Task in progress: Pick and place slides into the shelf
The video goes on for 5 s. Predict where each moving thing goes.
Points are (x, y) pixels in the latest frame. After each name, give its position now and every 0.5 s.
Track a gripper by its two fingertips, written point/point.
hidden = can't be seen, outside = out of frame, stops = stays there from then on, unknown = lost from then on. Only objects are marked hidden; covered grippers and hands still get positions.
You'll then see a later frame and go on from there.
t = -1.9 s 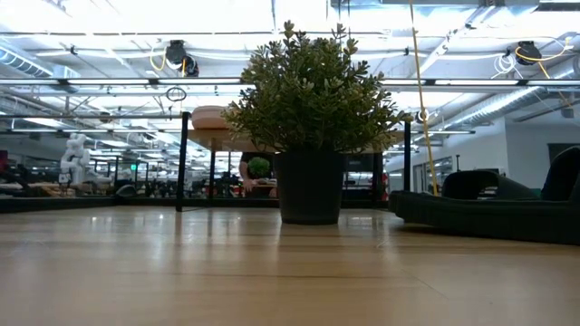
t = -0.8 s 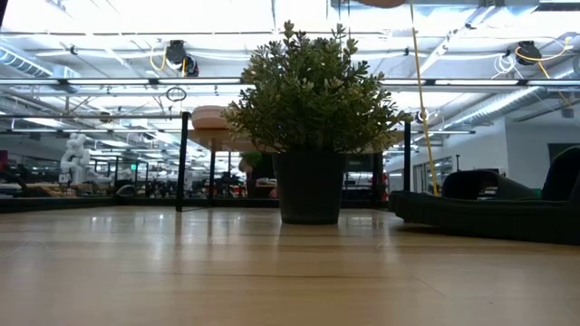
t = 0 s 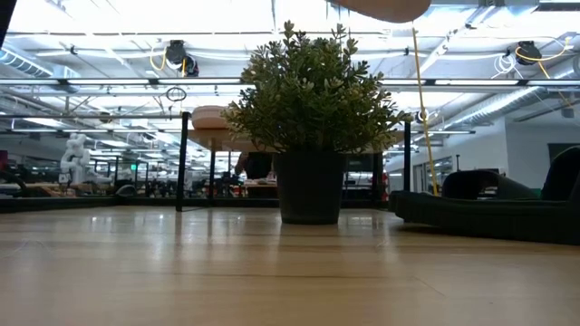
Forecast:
pink slide sandal: (378, 5) (370, 5) (361, 5) (355, 4) (354, 4) (344, 6) (339, 18) (335, 33) (331, 48) (336, 54) (312, 54)
robot's right gripper: outside outside outside outside outside outside outside outside (311, 20)/(311, 20) (325, 31)/(325, 31) (292, 30)/(292, 30)

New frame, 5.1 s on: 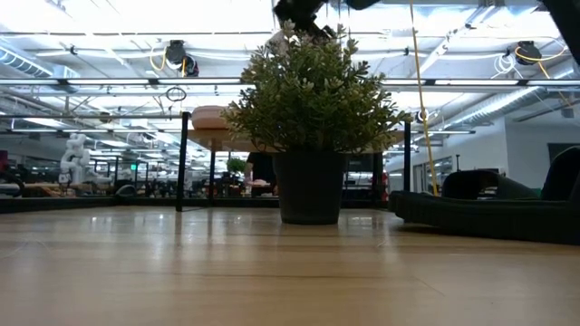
pink slide sandal: (306, 54) (292, 68) (295, 77) hidden hidden hidden (278, 54) (274, 52) (270, 50) (268, 49) (263, 44)
robot's left gripper: outside outside outside outside outside outside (192, 16)/(193, 16) (199, 29)/(202, 25) (211, 44)/(214, 39) (213, 50)/(219, 38) (212, 52)/(220, 36)
robot's right gripper: (285, 31)/(286, 32) (282, 59)/(282, 59) (283, 64)/(283, 64) (276, 79)/(276, 79) (266, 86)/(266, 86) (264, 56)/(264, 56) (255, 37)/(255, 37) (251, 33)/(251, 33) (251, 31)/(251, 31) (250, 30)/(250, 31) (245, 22)/(245, 22)

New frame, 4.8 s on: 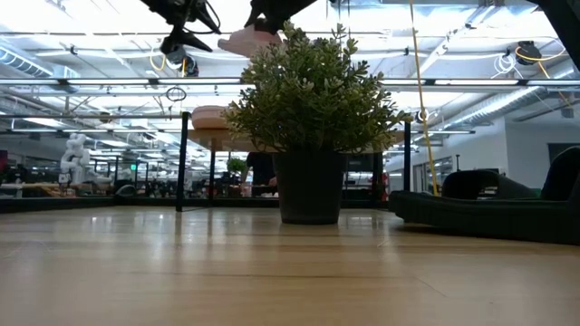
pink slide sandal: (266, 46) (257, 40) (256, 40) (244, 42) (232, 45) (230, 40) (238, 29) (249, 17) (261, 10) (271, 12) (281, 13)
robot's left gripper: (212, 52)/(220, 36) (216, 51)/(225, 34) (231, 51)/(234, 44) (226, 44)/(226, 42) (203, 51)/(203, 50) (205, 45)/(205, 43) (217, 31)/(218, 29) (224, 26)/(224, 25) (232, 18)/(232, 16) (236, 12)/(236, 10) (242, 17)/(243, 3)
robot's right gripper: (248, 27)/(248, 27) (242, 18)/(243, 18) (241, 16)/(242, 17) (233, 10)/(235, 13) (230, 0)/(233, 4) outside outside outside outside outside (286, 2)/(286, 1)

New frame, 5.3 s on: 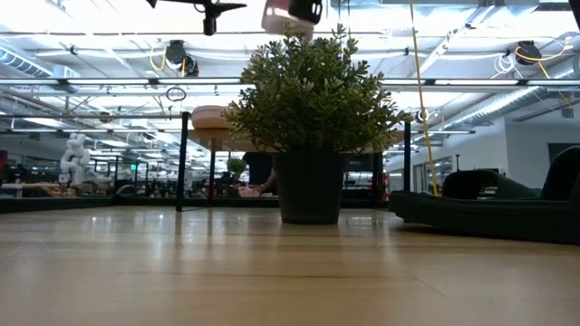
pink slide sandal: (287, 14) (282, 55) hidden hidden hidden hidden hidden hidden hidden hidden hidden
robot's right gripper: (297, 8)/(297, 8) (290, 49)/(290, 49) (292, 75)/(292, 75) (292, 97)/(292, 97) (289, 105)/(289, 105) (289, 116)/(289, 116) (288, 117)/(288, 117) (282, 118)/(282, 118) stops

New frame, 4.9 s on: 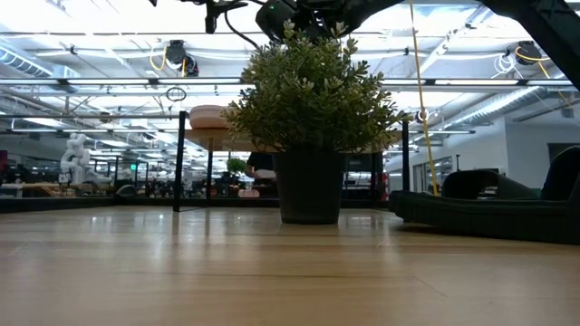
robot's left gripper: (246, 4)/outside (246, 4)/outside (246, 5)/outside (246, 5)/outside (247, 5)/outside (247, 5)/outside outside outside outside outside outside
robot's right gripper: (282, 118)/(286, 115) (274, 114)/(278, 111) (272, 115)/(276, 113) (269, 118)/(277, 113) (262, 114)/(272, 108) (263, 98)/(273, 92) (283, 6)/(295, 4) outside (381, 9)/(396, 17) (417, 54)/(431, 55) (399, 19)/(413, 22)

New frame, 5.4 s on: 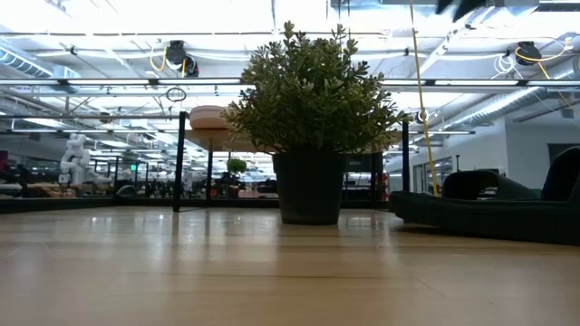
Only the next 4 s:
robot's right gripper: (435, 15)/(449, 23) (499, 68)/(519, 74) (466, 99)/(483, 112) (455, 115)/(464, 123) (419, 78)/(426, 88) (400, 29)/(404, 40) (460, 62)/(467, 64) (479, 80)/(482, 84) (464, 87)/(464, 91)

